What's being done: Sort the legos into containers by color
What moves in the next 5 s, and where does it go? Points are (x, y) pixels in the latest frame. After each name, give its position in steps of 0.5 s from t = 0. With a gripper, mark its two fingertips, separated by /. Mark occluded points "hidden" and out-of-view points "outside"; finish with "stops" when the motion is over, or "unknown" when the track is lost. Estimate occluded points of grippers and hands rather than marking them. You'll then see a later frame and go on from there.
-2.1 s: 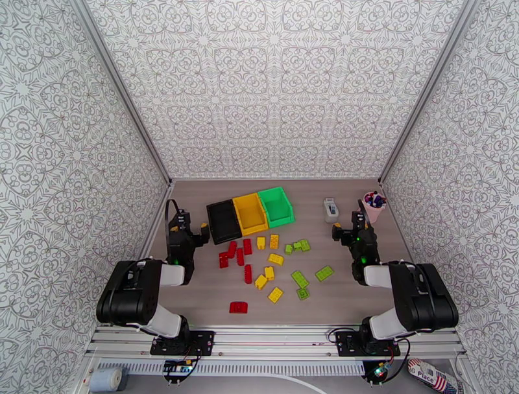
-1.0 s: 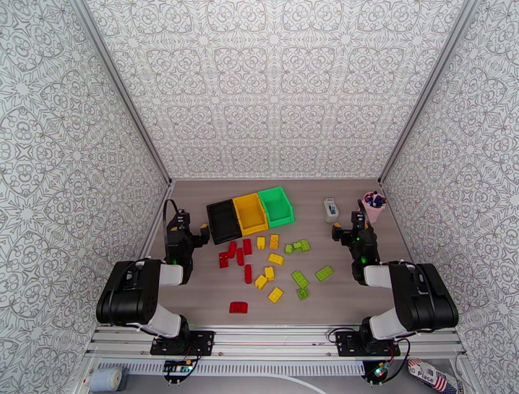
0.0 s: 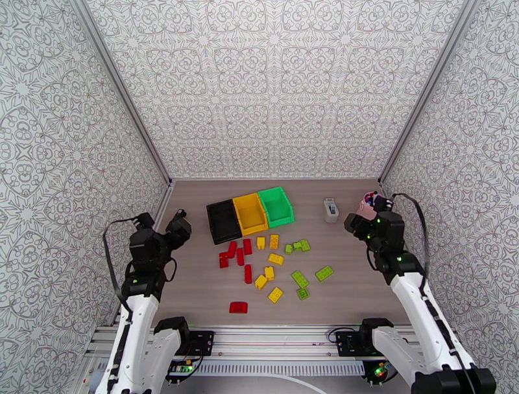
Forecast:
long green lego brick: (324, 273) (324, 273) (324, 273) (324, 273) (320, 272) (314, 270) (306, 258) (294, 237) (287, 224) (279, 212) (274, 204)
left gripper: (152, 227)/(183, 221) (206, 251)/(234, 244) (228, 256)/(251, 254) (232, 255)/(254, 253) (229, 255)/(252, 253) (223, 255)/(247, 252) (220, 247)/(244, 243) (220, 236)/(245, 232) (226, 238)/(251, 234) (232, 240)/(257, 237) (235, 243)/(259, 240)
right gripper: (349, 220)/(379, 228) (324, 238)/(348, 246) (315, 260)/(336, 266) (317, 270)/(334, 277) (311, 269)/(327, 274) (307, 268)/(319, 269) (301, 256)/(312, 257) (294, 237)/(305, 241) (294, 236)/(307, 240) (294, 235)/(309, 239) (294, 243)/(310, 246)

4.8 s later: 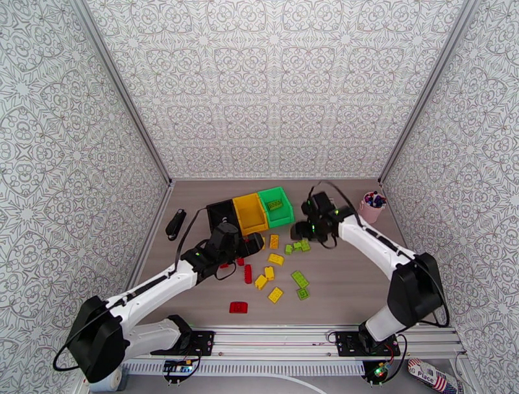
long green lego brick: (300, 279) (300, 279) (300, 279) (302, 275) (302, 258) (293, 233) (282, 208) (275, 207) (277, 211) stops
left gripper: (236, 242)/(260, 238) (234, 245)/(258, 242) (232, 247)/(255, 245) (235, 249)/(257, 247) (240, 243)/(264, 239) (235, 237)/(260, 233) (227, 235)/(253, 231) (221, 240)/(247, 236) (226, 244)/(251, 241) (241, 252)/(263, 250) (239, 253)/(262, 250)
right gripper: (294, 234)/(311, 239) (294, 256)/(309, 256) (294, 278)/(308, 274) (295, 277)/(308, 273) (297, 259)/(307, 258) (289, 231)/(299, 234) (280, 203)/(289, 209) (276, 196)/(291, 206) (287, 216)/(304, 224) (298, 260)/(314, 263) (298, 274)/(312, 274)

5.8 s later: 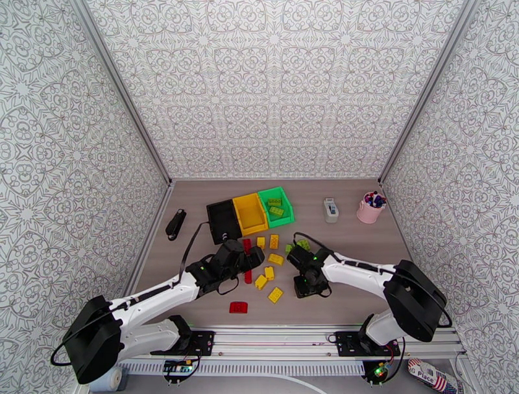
square green lego brick: hidden hidden (287, 225) (276, 211) (277, 214) (277, 216) stops
square green lego brick: (305, 245) hidden (305, 245) (305, 245) hidden hidden hidden (306, 241) (295, 224) (284, 210) (276, 208)
left gripper: (238, 254)/(260, 251) (240, 245)/(264, 242) (238, 217)/(264, 212) (238, 207)/(264, 203) (238, 228)/(263, 225) (238, 250)/(261, 247) (238, 250)/(261, 247) (239, 247)/(262, 244) (240, 231)/(265, 228) (239, 220)/(266, 216) (232, 229)/(257, 225)
right gripper: (298, 295)/(309, 292) (295, 272)/(304, 272) (283, 220)/(293, 225) (274, 201)/(288, 208) (288, 227)/(303, 231) (302, 254)/(317, 255) (302, 249)/(315, 249) (300, 242)/(311, 242) (290, 223)/(300, 226) (281, 206)/(291, 213) (278, 205)/(292, 214)

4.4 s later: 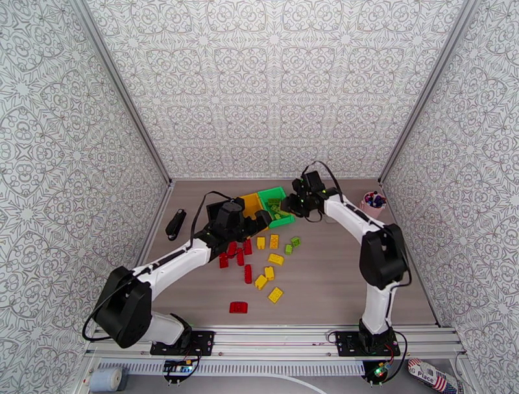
small green lego brick: (289, 249) (289, 249) (289, 249) (289, 249) (289, 248) (289, 248) (286, 237) (281, 210) (277, 215) stops
left gripper: (241, 219)/(268, 215) (232, 226)/(258, 222) (235, 238)/(260, 234) (238, 241)/(262, 239) (239, 242)/(262, 239) (239, 242)/(263, 239) (240, 235)/(264, 231) (242, 219)/(268, 214) (242, 221)/(268, 217) (244, 234)/(268, 230) (245, 246)/(266, 242)
right gripper: (282, 208)/(291, 213) (277, 202)/(290, 211) (288, 226)/(301, 233) (284, 242)/(297, 246) (284, 245)/(295, 248) (284, 246)/(294, 247) (283, 235)/(291, 237) (278, 207)/(286, 211) (277, 202)/(291, 210) (287, 224)/(302, 228) (293, 246)/(307, 246)

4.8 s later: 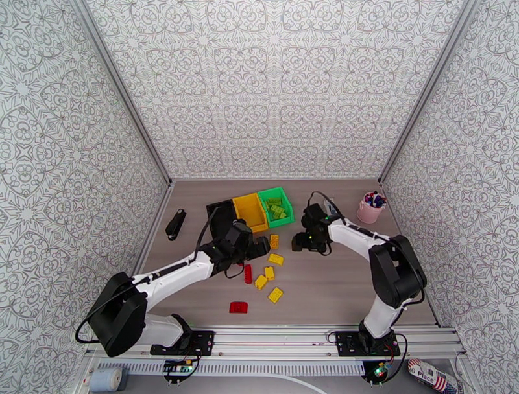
small green lego brick: hidden hidden hidden (294, 234) (280, 209) (275, 203) stops
left gripper: (245, 246)/(267, 242) (244, 246)/(266, 242) (242, 245)/(265, 242) (238, 242)/(261, 239) (231, 241)/(255, 238) (234, 248)/(256, 248) (249, 264)/(266, 270) (256, 277)/(272, 283) (257, 281)/(269, 288) (256, 277)/(265, 282) (249, 249)/(257, 254)
right gripper: (294, 246)/(309, 247) (292, 244)/(304, 245) (289, 241)/(300, 241) (289, 232)/(299, 232) (277, 203)/(289, 205) (281, 211)/(295, 214) (297, 244)/(313, 247) (302, 264)/(318, 267) (302, 264)/(318, 267) (300, 262)/(315, 266) (289, 257)/(305, 261)

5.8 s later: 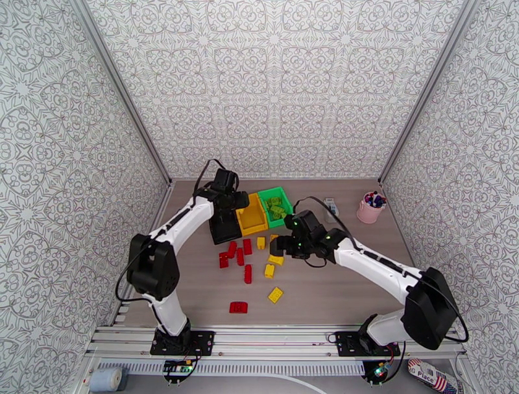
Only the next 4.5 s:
yellow lego brick: (242, 208) hidden hidden (247, 217) (247, 217) hidden hidden hidden (247, 217) hidden
yellow lego brick: (261, 242) (261, 242) (261, 242) hidden hidden hidden hidden hidden (251, 213) hidden
left gripper: (238, 205)/(246, 208) (239, 211)/(250, 215) (245, 226)/(260, 230) (255, 245)/(269, 248) (256, 246)/(267, 248) (257, 243)/(266, 245) (256, 241)/(265, 243) (243, 221)/(252, 223) (242, 206)/(254, 208) (246, 216)/(259, 219)
right gripper: (272, 249)/(289, 254) (283, 248)/(299, 253) (291, 251)/(307, 255) (295, 256)/(310, 260) (295, 258)/(311, 262) (293, 257)/(308, 261) (290, 255)/(306, 259) (268, 230)/(283, 238) (273, 231)/(288, 240) (288, 243)/(303, 249)

